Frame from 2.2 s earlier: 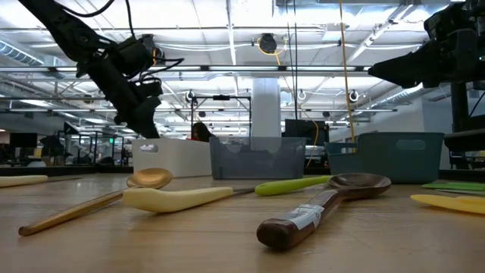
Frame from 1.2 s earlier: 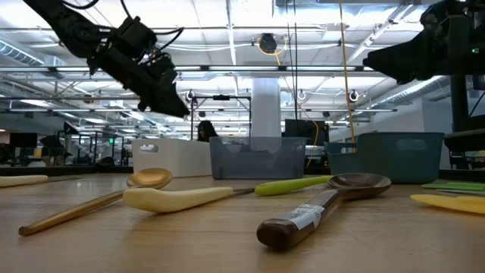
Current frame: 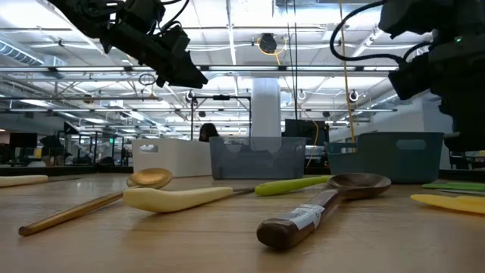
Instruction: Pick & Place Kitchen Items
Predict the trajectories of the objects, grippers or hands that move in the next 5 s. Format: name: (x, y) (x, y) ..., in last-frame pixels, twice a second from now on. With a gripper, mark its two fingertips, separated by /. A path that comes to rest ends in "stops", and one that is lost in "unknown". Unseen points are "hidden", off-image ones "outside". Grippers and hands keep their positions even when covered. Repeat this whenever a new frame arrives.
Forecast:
green spatula with clear handle: (471, 187) (471, 187) (472, 187) (468, 182) (398, 138) (307, 91) (287, 70) (283, 62) (283, 63) (262, 71) (203, 97)
teal plastic bin: (386, 158) (396, 149) (414, 152) (414, 151) (413, 157) stops
robot's left gripper: (204, 87)/(208, 83) (202, 90)/(207, 86) (202, 91)/(206, 87) (202, 90)/(206, 86) (203, 88)/(208, 84) (217, 75)/(219, 68) (256, 67)/(260, 60) (282, 63)/(286, 56) (290, 62)/(290, 61) (273, 75)/(273, 75) (206, 96)/(207, 96)
robot's right gripper: (467, 128)/(470, 134) (465, 170)/(463, 172) (466, 183)/(464, 182) (449, 167)/(449, 167) (369, 120)/(369, 120) (299, 70)/(299, 70) (284, 43)/(284, 44) (283, 37)/(283, 38) (283, 39)/(283, 40) (284, 54)/(286, 57) (285, 60)/(288, 64)

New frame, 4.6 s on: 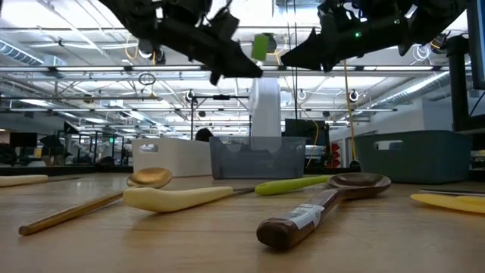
green spatula with clear handle: (256, 74) (190, 102) (180, 136) (174, 146) hidden hidden hidden hidden hidden hidden hidden
robot's left gripper: (262, 74)/(262, 74) (197, 106)/(197, 106) (181, 150)/(181, 150) (174, 157)/(176, 157) (178, 141)/(182, 141) (193, 100)/(197, 98) (206, 88)/(210, 86) (206, 88)/(210, 86) (201, 94)/(205, 92) stops
robot's right gripper: (285, 57)/(287, 61) (285, 59)/(288, 63) (285, 60)/(288, 64) (285, 60)/(288, 64) (287, 64)/(289, 68) (292, 61)/(292, 69) (279, 15)/(277, 28) (358, 104)/(359, 120) (446, 174)/(444, 186) (431, 186)/(427, 195) (424, 208)/(424, 209)

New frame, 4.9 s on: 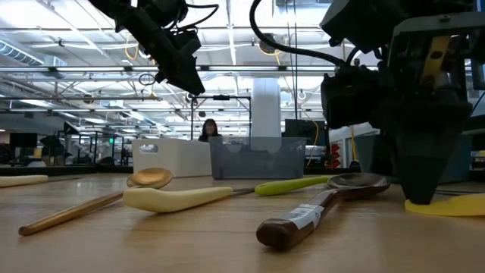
yellow spatula with clear handle: (465, 206) (447, 177) (379, 149) (319, 136) (299, 127) (288, 123) (280, 119) (239, 102) (199, 85) hidden hidden
robot's left gripper: (200, 94)/(205, 92) (201, 94)/(205, 92) (208, 89)/(211, 86) (235, 87)/(236, 81) (266, 105)/(269, 98) (280, 92)/(283, 87) (279, 99)/(281, 96) (272, 97)/(273, 96) (204, 66)/(205, 66) (182, 108)/(182, 108) (179, 154)/(182, 153)
robot's right gripper: (425, 210)/(425, 211) (391, 138)/(391, 138) (322, 112)/(322, 112) (298, 96)/(298, 96) (282, 83)/(282, 83) (279, 80)/(279, 80) (280, 82)/(280, 82) (280, 82)/(281, 83) (279, 80)/(280, 83) stops

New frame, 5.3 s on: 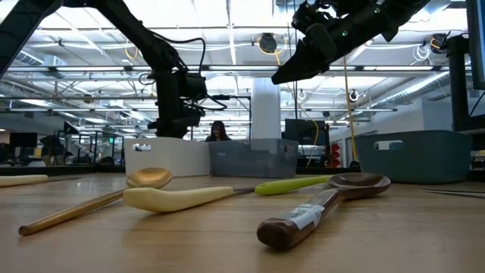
cream-handled carving fork: (34, 180) (34, 180) (34, 180) (34, 180) (34, 180) (35, 180) (36, 180) (100, 157) (159, 127) (218, 96) (229, 118)
white plastic bin: (167, 158) (160, 158) (147, 157) stops
robot's left gripper: (173, 158)/(176, 158) (160, 156)/(165, 158) (146, 147)/(150, 150) (140, 104)/(146, 103) (71, 131)/(80, 131) (19, 183)/(34, 183) (24, 188)/(37, 189) (100, 161)/(103, 160) (199, 76)/(200, 75) (233, 73)/(233, 72) (228, 128)/(227, 129)
robot's right gripper: (278, 78)/(278, 80) (278, 79)/(279, 80) (278, 79)/(279, 81) (279, 80)/(279, 82) (281, 82)/(281, 85) (281, 82)/(281, 84) (281, 82)/(281, 84) (281, 82)/(281, 84) (281, 82)/(281, 84) (295, 98)/(295, 100) (306, 107)/(306, 109)

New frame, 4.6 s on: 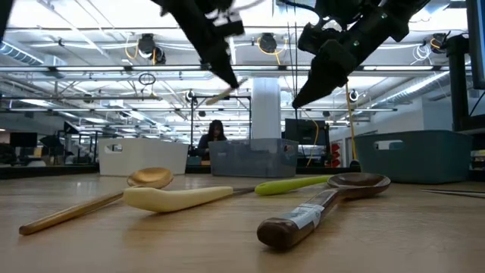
cream-handled carving fork: (233, 88) (227, 129) (234, 139) (236, 142) (239, 150) (241, 155) stops
robot's left gripper: (238, 87)/(238, 88) (227, 136)/(226, 137) (235, 139)/(232, 142) (240, 140)/(237, 144) (233, 143)/(229, 146) (237, 143)/(234, 146) (243, 118)/(242, 120) (235, 83)/(236, 82) (237, 85)/(238, 83) (247, 76)/(249, 75) (248, 75)/(250, 74)
robot's right gripper: (298, 101)/(298, 103) (305, 107)/(305, 109) (305, 106)/(305, 108) (305, 107)/(305, 108) (305, 107)/(305, 108) (304, 106)/(305, 109) (332, 119)/(334, 123) (415, 116)/(417, 126) outside outside outside

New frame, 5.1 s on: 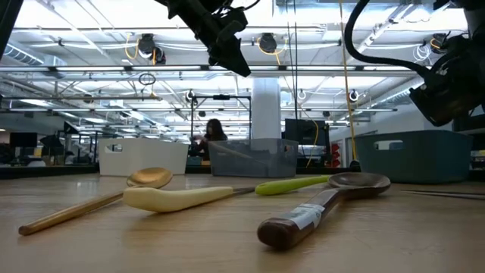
cream-handled carving fork: (470, 195) (443, 158) (373, 98) (319, 85) (280, 71) (269, 63) (264, 57) (255, 55) (242, 61) (232, 72) (232, 108)
robot's left gripper: (248, 75)/(250, 74) (248, 75)/(250, 74) (244, 77)/(246, 75) (217, 74)/(218, 71) (208, 62)/(208, 58) (219, 67)/(219, 63) (255, 71)/(256, 65) (264, 77)/(264, 71) (259, 82)/(259, 80) (223, 83)/(223, 83) (212, 111)/(212, 113)
robot's right gripper: outside (468, 153)/(468, 154) (368, 89)/(369, 90) (318, 81)/(318, 82) (279, 68)/(279, 69) (264, 58)/(264, 59) (264, 54)/(264, 56) (264, 53)/(263, 55) (264, 63)/(264, 66) (269, 85)/(269, 90) (273, 95)/(272, 100)

